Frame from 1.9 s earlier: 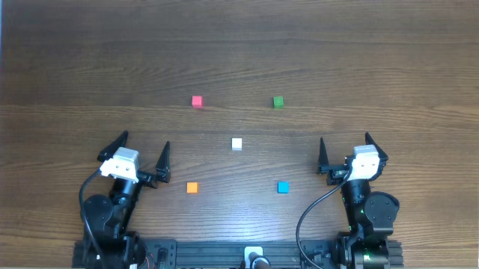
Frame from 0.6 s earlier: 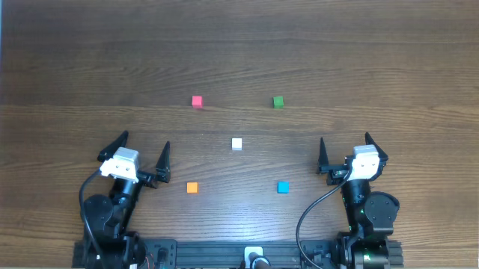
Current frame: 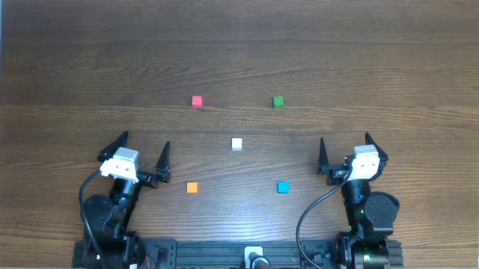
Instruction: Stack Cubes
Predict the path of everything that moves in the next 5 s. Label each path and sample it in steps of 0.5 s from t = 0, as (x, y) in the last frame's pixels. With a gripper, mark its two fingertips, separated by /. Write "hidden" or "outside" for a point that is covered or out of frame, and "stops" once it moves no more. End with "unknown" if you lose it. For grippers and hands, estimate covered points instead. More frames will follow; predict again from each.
robot's left gripper: (129, 133)/(168, 143) (135, 118)/(172, 125) (169, 61)/(204, 62) (183, 94)/(213, 92) (186, 103)/(212, 102) (187, 104)/(211, 104) (190, 104)/(206, 104) (194, 105)/(201, 105) (219, 112)/(227, 111) (239, 128)/(247, 128) (238, 134)/(246, 133)

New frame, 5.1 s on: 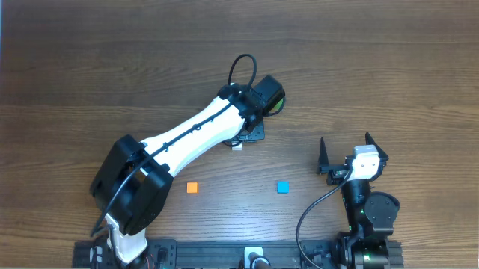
robot's left gripper: (238, 135)/(246, 134) (235, 140)/(242, 140) (236, 139)/(243, 138) (234, 142)/(242, 141) (234, 143)/(242, 142) (234, 142)/(242, 142) (234, 143)/(242, 142) (232, 144)/(242, 143) (226, 143)/(252, 141) (217, 129)/(254, 126) (187, 149)/(226, 149)

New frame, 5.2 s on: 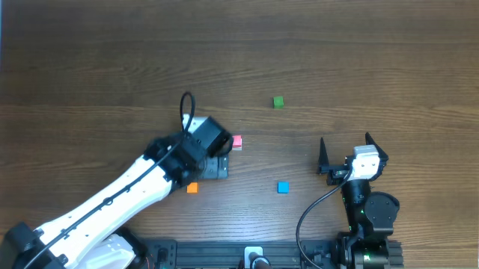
robot's left gripper: (184, 161)/(220, 161) (182, 184)/(212, 182) (186, 189)/(207, 187) (188, 189)/(204, 187) (190, 189)/(198, 188) (193, 175)/(201, 174) (226, 126)/(234, 125) (235, 133)/(243, 132) (234, 136)/(242, 136) stops

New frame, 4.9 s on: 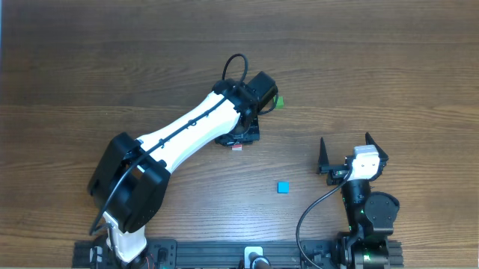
robot's left gripper: (234, 140)/(242, 139) (234, 140)/(242, 139) (234, 141)/(242, 140) (233, 141)/(242, 140) (220, 142)/(255, 139) (180, 77)/(218, 63) (79, 30)/(121, 12) (87, 105)/(129, 97) (96, 126)/(137, 123) (100, 133)/(140, 130) (103, 137)/(143, 135)

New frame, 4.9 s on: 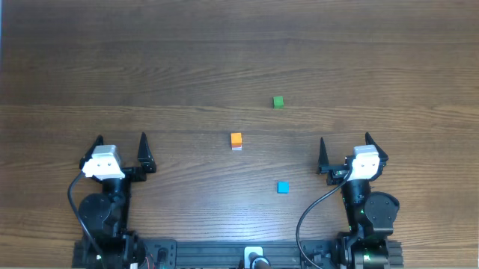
robot's right gripper: (324, 139)/(364, 134) (324, 139)/(364, 134) (338, 137)/(382, 136) (324, 134)/(367, 128) (328, 121)/(373, 113) (279, 81)/(317, 75) (268, 99)/(301, 98) (265, 101)/(298, 99) (264, 99)/(296, 96) (264, 103)/(295, 101) (267, 104)/(287, 103)

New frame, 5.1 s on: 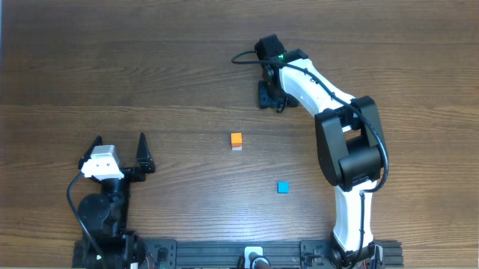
robot's right gripper: (269, 104)/(285, 103) (272, 104)/(280, 104) (275, 106)/(280, 105) (254, 111)/(260, 111) (238, 127)/(244, 127) (234, 135)/(241, 135) (234, 137)/(240, 137) (233, 137)/(239, 137) (228, 137)/(246, 136) (223, 141)/(258, 139) (241, 166)/(280, 159)

